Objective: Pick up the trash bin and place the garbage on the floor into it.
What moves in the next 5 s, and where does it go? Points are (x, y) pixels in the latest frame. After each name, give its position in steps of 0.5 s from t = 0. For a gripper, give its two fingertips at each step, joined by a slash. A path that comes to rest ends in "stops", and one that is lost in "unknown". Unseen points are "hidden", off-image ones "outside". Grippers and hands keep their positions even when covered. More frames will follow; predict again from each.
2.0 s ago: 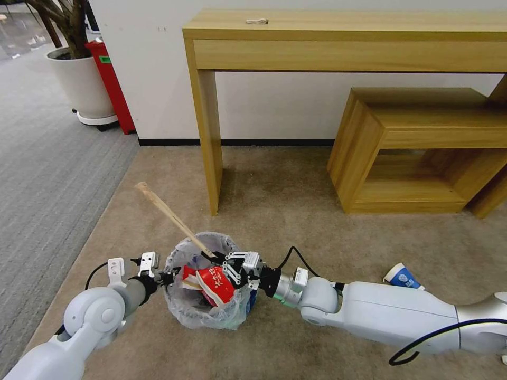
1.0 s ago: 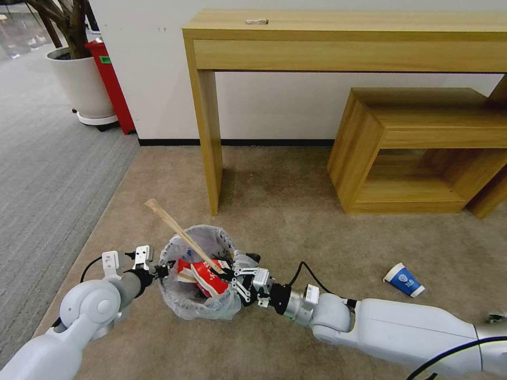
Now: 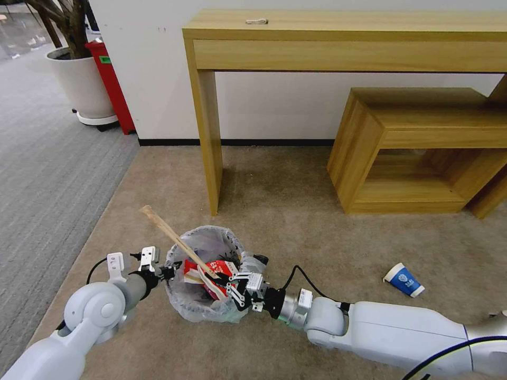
trash bin with plastic liner: (212, 274) (211, 273) (210, 271) (208, 272) (205, 275) (203, 277) stops
wooden stick: (181, 243) (185, 253) (188, 264) (187, 269) (184, 272) (181, 274) stops
green-label plastic bottle: (501, 325) (501, 325) (501, 325) (501, 325) (501, 325) (501, 325) (501, 325) (501, 325) (501, 325) (501, 325) (479, 310)
robot's left gripper: (181, 264)/(181, 264) (182, 264)/(182, 264) (179, 260)/(179, 260) (179, 262)/(179, 262) (173, 266)/(173, 266) (170, 268)/(171, 268) (166, 266)/(166, 266) stops
robot's right gripper: (207, 276)/(207, 276) (210, 276)/(209, 276) (216, 268)/(207, 287) (225, 261)/(207, 298) (247, 235)/(227, 266) (278, 201)/(253, 225) (336, 189)/(307, 206) (386, 208)/(353, 219) (392, 208)/(359, 218) (392, 216)/(360, 226) (393, 218)/(360, 228)

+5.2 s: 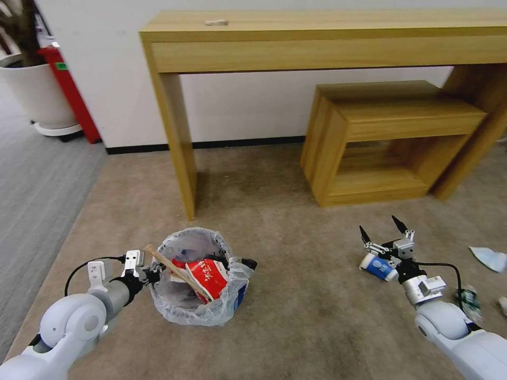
trash bin with plastic liner: (200, 276) (200, 276) (200, 276) (200, 275) (200, 274) (196, 271) (183, 266) (170, 262) (165, 260) stops
wooden stick: (178, 272) (178, 272) (179, 272) (180, 271) (179, 270) (175, 268) (161, 264) (147, 260) (142, 259) stops
green-label plastic bottle: (470, 304) (404, 268) (355, 245) (310, 226) (295, 223) stops
robot's left gripper: (168, 263)/(168, 263) (168, 263)/(168, 263) (169, 264)/(169, 264) (170, 262)/(170, 262) (169, 261)/(169, 261) (165, 259)/(166, 259) (147, 255)/(147, 255) (130, 252)/(130, 252) stops
robot's right gripper: (393, 218)/(360, 228) (393, 217)/(360, 228) (391, 218)/(359, 228) (388, 219)/(356, 229) (386, 220)/(355, 230) (389, 217)/(357, 226) (401, 220)/(368, 229) (413, 224)/(378, 231) (421, 231)/(385, 237) stops

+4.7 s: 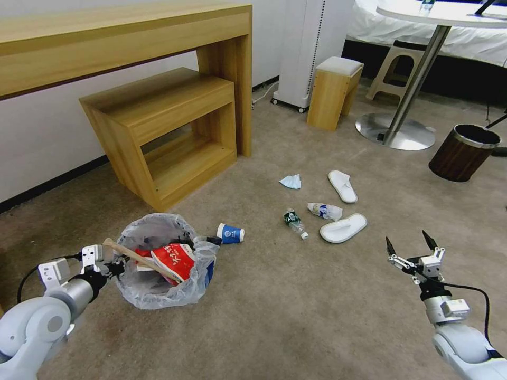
green-label plastic bottle: (295, 223) (296, 227) (297, 234) (298, 243) (301, 256) (303, 272) (304, 277) (304, 280) (305, 288) (306, 293) (306, 293)

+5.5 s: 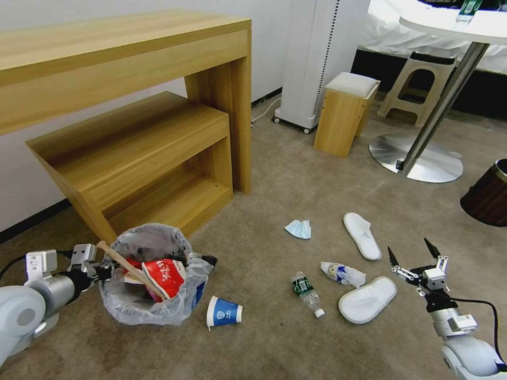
trash bin with plastic liner: (154, 275) (145, 290) (162, 298) stops
wooden stick: (132, 271) (123, 284) (139, 293) stops
robot's left gripper: (122, 261)/(122, 261) (112, 275)/(112, 275) (125, 281)/(125, 281) stops
robot's right gripper: (426, 240)/(389, 249) (421, 243)/(385, 252) (421, 245)/(386, 254) (416, 249)/(381, 259) (391, 263)/(362, 279) (365, 274)/(340, 293) (350, 289)/(328, 310) (339, 300)/(319, 321) (340, 302)/(320, 321) (336, 303)/(316, 323) (329, 301)/(311, 322)

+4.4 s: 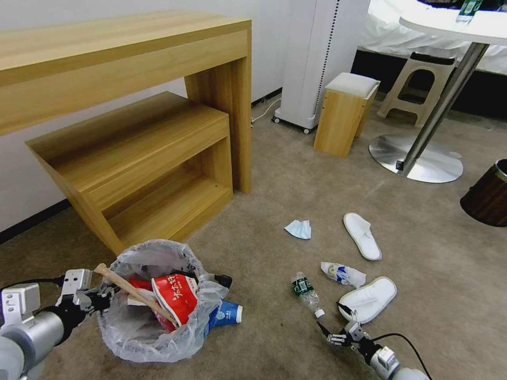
trash bin with plastic liner: (159, 301) (160, 300) (161, 300) (162, 299) (162, 298) (164, 298) (165, 297) (166, 297) (168, 300) (173, 305) (179, 311)
wooden stick: (135, 294) (137, 294) (138, 293) (138, 293) (138, 293) (141, 292) (142, 291) (142, 292) (145, 295) (151, 298) (156, 303)
green-label plastic bottle: (306, 293) (306, 293) (306, 293) (306, 293) (306, 293) (306, 293) (305, 293) (303, 292) (308, 286) (317, 278) (331, 267)
robot's left gripper: (123, 283)/(124, 283) (124, 282)/(124, 282) (125, 281)/(126, 281) (125, 281)/(126, 281) (125, 281)/(125, 281) (128, 280)/(129, 280) (129, 279)/(130, 279) (130, 280)/(130, 280) (130, 281)/(130, 281) (138, 285)/(138, 285) (143, 290)/(144, 290)
robot's right gripper: (337, 304)/(318, 323) (329, 301)/(311, 322) (330, 302)/(312, 324) (326, 308)/(312, 324) (327, 307)/(316, 320) (323, 304)/(312, 317) (318, 304)/(308, 315) (317, 306)/(312, 311) (322, 302)/(317, 307) (331, 294)/(326, 299) (347, 283)/(342, 288)

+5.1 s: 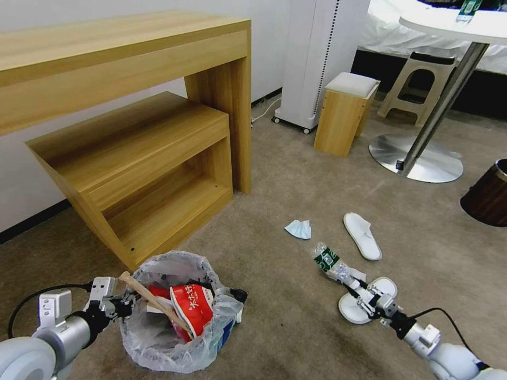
trash bin with plastic liner: (179, 312) (180, 304) (181, 297) (184, 299) (184, 298) (184, 297) (184, 294) (183, 290) stops
wooden stick: (156, 303) (158, 296) (159, 289) (162, 291) (163, 290) (163, 289) (163, 288) stops
green-label plastic bottle: (334, 265) (334, 239) (311, 218) (282, 213) (245, 213) (206, 213) (182, 224) (170, 245) (159, 265) (153, 278) (150, 281)
robot's left gripper: (144, 290)/(144, 290) (147, 284)/(147, 284) (148, 276)/(148, 276) (151, 279)/(151, 279) (152, 280)/(152, 280) (151, 278)/(151, 278) (153, 275)/(153, 275) stops
robot's right gripper: (349, 280)/(344, 286) (352, 255)/(346, 262) (332, 231)/(326, 239) (305, 230)/(300, 239) (274, 220)/(269, 229) (242, 224)/(236, 234) (204, 237)/(199, 249) (194, 259)/(190, 271) (194, 273)/(190, 285) (187, 282)/(184, 295) (183, 285)/(180, 298)

